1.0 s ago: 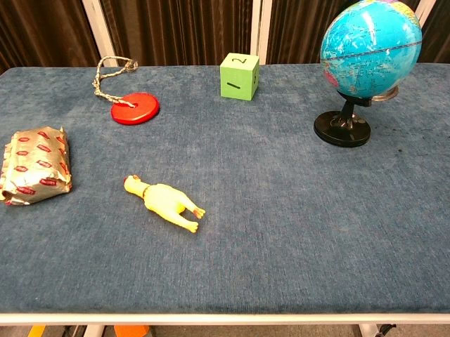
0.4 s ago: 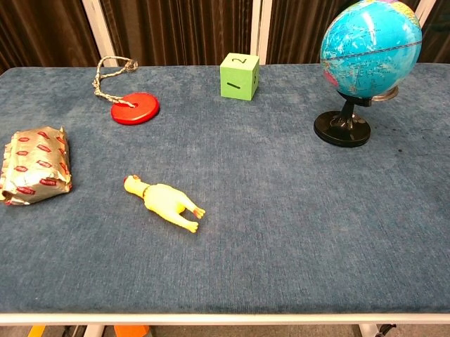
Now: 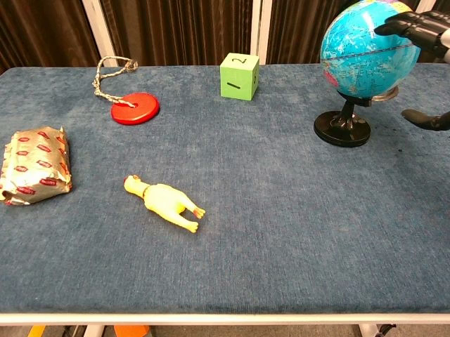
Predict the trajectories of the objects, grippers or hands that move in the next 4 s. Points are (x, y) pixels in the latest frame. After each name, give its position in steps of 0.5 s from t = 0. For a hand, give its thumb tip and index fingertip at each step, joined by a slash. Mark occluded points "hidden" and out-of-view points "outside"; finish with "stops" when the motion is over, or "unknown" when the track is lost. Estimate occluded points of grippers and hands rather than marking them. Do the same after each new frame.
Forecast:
right robot hand: (403, 113)/(375, 31) (406, 114)/(378, 36) (447, 115)/(424, 41) outside (420, 123)/(392, 43) (437, 124)/(411, 46) (437, 121)/(412, 39) (405, 125)/(373, 43) (423, 119)/(396, 41)

